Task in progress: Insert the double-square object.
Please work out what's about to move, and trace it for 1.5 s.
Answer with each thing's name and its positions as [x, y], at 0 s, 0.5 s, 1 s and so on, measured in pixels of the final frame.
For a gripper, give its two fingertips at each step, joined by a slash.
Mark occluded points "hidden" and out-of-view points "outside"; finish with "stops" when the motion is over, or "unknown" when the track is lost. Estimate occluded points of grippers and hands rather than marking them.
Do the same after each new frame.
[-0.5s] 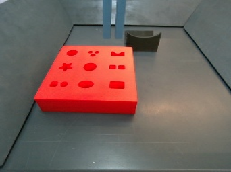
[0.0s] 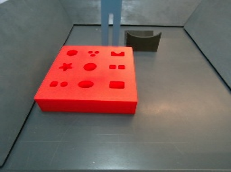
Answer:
blue double-square peg: [111, 10] [120, 23] [120, 31] [119, 36]
robot gripper: outside [109, 14]/[132, 15] [109, 22]/[132, 23] [108, 26]/[131, 27]

